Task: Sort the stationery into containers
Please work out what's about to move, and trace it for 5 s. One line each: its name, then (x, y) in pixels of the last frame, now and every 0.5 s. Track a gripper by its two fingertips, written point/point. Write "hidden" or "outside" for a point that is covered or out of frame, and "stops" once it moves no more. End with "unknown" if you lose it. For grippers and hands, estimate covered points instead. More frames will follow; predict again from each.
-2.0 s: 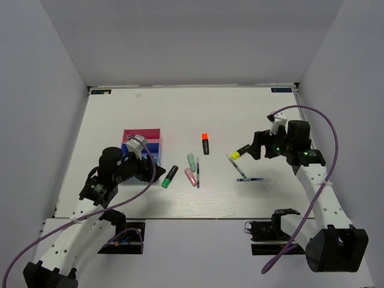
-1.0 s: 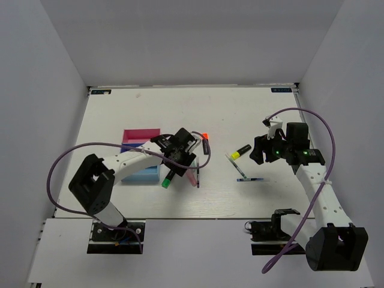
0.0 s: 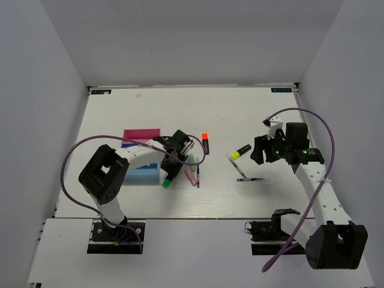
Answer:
green-capped black highlighter: (170, 176) (180, 152) (156, 135) (142, 129) (143, 130) (148, 141) hidden (149, 142) stops
orange-capped black highlighter: (205, 144) (205, 144) (205, 144) (205, 144) (205, 144) (205, 144) (205, 144) (205, 144) (205, 144) (195, 139) (164, 125)
robot's left gripper: (171, 173)/(176, 176) (184, 152)/(188, 156) (154, 129)/(157, 133) (147, 126)/(149, 131) (147, 127)/(148, 131) (146, 125)/(151, 134) (163, 148)/(175, 162) (151, 172)/(165, 185) (153, 174)/(166, 188) (151, 172)/(165, 185) (141, 157)/(159, 166)
robot's right gripper: (251, 156)/(264, 151) (255, 154)/(261, 152) (256, 154)/(256, 154) (251, 156)/(251, 156) (250, 157)/(250, 157) (245, 161)/(256, 153) (222, 135)/(230, 131) (195, 142)/(205, 137) (203, 147)/(211, 143) (201, 145)/(204, 143) (168, 124)/(169, 120)

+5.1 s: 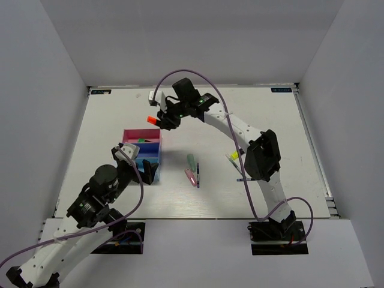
orange-capped black highlighter: (158, 123) (144, 127) (146, 134) hidden (147, 139) (147, 139) (147, 139) (147, 139) hidden hidden hidden
yellow-capped black highlighter: (241, 152) hidden hidden (241, 152) (241, 152) (241, 151) (240, 149) (231, 137) (178, 126) (148, 129) (146, 134)
robot's left gripper: (138, 154)/(157, 162) (134, 151)/(154, 158) (137, 154)/(155, 161) (165, 164)/(167, 164) (171, 173)/(187, 181) (171, 170)/(187, 178) (170, 172)/(186, 180) (169, 166)/(185, 175) (162, 152)/(179, 164) stops
robot's right gripper: (161, 127)/(161, 123) (143, 130)/(143, 125) (143, 134)/(144, 122) (179, 118)/(181, 115) (237, 147)/(246, 147) (239, 151)/(248, 153) (239, 150)/(243, 151) (229, 139)/(233, 139) (171, 123)/(173, 121) (144, 131)/(145, 128) (145, 133)/(147, 124)

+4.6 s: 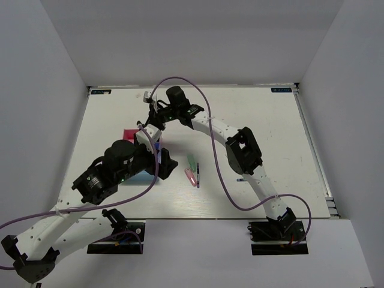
yellow-capped black highlighter: (146, 130) (147, 136) (147, 140) (147, 140) (147, 140) (147, 140) (147, 140) (147, 140) hidden hidden hidden
pink translucent correction tape: (191, 177) (191, 177) (191, 177) (191, 177) (191, 177) (191, 177) (188, 167) (174, 154) (151, 149) (151, 153) (151, 154)
robot's left gripper: (160, 151)/(177, 162) (167, 157)/(175, 161) (175, 174)/(186, 175) (186, 175)/(200, 173) (185, 175)/(196, 172) (184, 177)/(192, 175) (186, 177)/(191, 176) (160, 144)/(165, 141) (144, 148)/(148, 145) (140, 151)/(149, 144) (183, 141)/(189, 141)
robot's right gripper: (143, 131)/(144, 128) (149, 126)/(149, 124) (213, 118)/(221, 115) (237, 150)/(244, 149) (240, 147)/(247, 147) (243, 146)/(249, 147) (241, 144)/(252, 146) (245, 145)/(245, 145) (244, 146)/(245, 147) (241, 148)/(246, 149) (244, 150)/(249, 151)

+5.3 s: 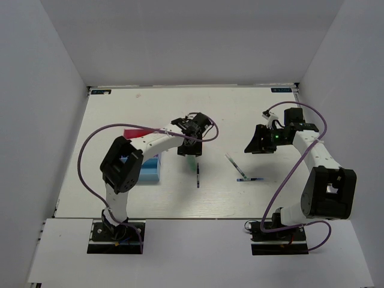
green translucent correction tape: (191, 163) (191, 163) (190, 160) (179, 155) (148, 146) (148, 148) (142, 154) hidden (140, 154) (140, 154) hidden
green pen: (236, 166) (236, 166) (236, 166) (236, 166) (236, 166) (236, 166) (236, 166) (236, 166) (236, 166) (224, 159) (196, 145)
robot's left gripper: (185, 155)/(196, 155) (185, 160)/(196, 160) (187, 161)/(192, 160) (175, 146)/(181, 145) (146, 144)/(151, 141) (140, 146)/(146, 141) (153, 142)/(153, 142) (168, 164)/(180, 167) (167, 171)/(179, 175) (164, 171)/(177, 176) (169, 156)/(181, 163)
robot's right gripper: (245, 151)/(252, 152) (245, 151)/(252, 152) (245, 150)/(252, 151) (247, 151)/(247, 151) (246, 151)/(247, 151) (243, 152)/(248, 153) (243, 158)/(248, 157) (234, 170)/(239, 166) (239, 167)/(239, 167) (237, 167)/(237, 167) (174, 141)/(174, 141)

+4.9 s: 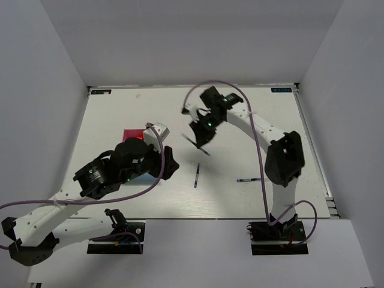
dark purple pen: (197, 173) (197, 173) (197, 173) (197, 173) (197, 173) (197, 173) (197, 173) (197, 172) (178, 155) (155, 161) hidden
green pen: (196, 145) hidden hidden hidden hidden hidden hidden hidden (142, 171) stops
robot's left gripper: (167, 159)/(179, 165) (179, 158)/(188, 168) (179, 160)/(188, 169) (182, 167)/(183, 168) (190, 173)/(200, 179) (196, 170)/(206, 174) (193, 170)/(199, 172) (197, 174)/(197, 174) (185, 157)/(185, 157) (134, 155)/(134, 155) (129, 162)/(132, 158)
robot's right gripper: (197, 147)/(197, 147) (148, 159)/(148, 159) (139, 159)/(139, 159) (142, 161)/(142, 158) (202, 131)/(205, 129) (242, 152)/(246, 151) (246, 156)/(250, 156) (247, 155)/(251, 154) (244, 156)/(254, 154) (244, 155)/(254, 154) (243, 159)/(255, 156)

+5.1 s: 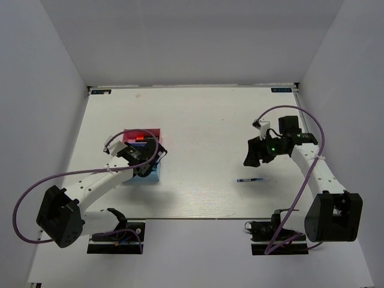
blue pen: (252, 179) (252, 179) (252, 181) (252, 181) hidden (238, 168) hidden hidden hidden hidden hidden
robot's left gripper: (128, 165)/(134, 156) (151, 155)/(155, 154) (156, 169)/(170, 171) (155, 175)/(169, 178) (152, 171)/(167, 175) (154, 165)/(169, 170) (166, 155)/(179, 163) (176, 157)/(188, 166) (173, 158)/(185, 168) (173, 162)/(182, 170) (175, 167)/(183, 174)
robot's right gripper: (244, 163)/(254, 158) (254, 180)/(254, 174) (254, 187)/(253, 180) (252, 182)/(252, 182) (248, 170)/(248, 170) (240, 171)/(240, 171) (178, 145)/(178, 145) (134, 147)/(134, 147) (137, 160)/(137, 160) (141, 166)/(141, 161) (164, 123)/(166, 120)

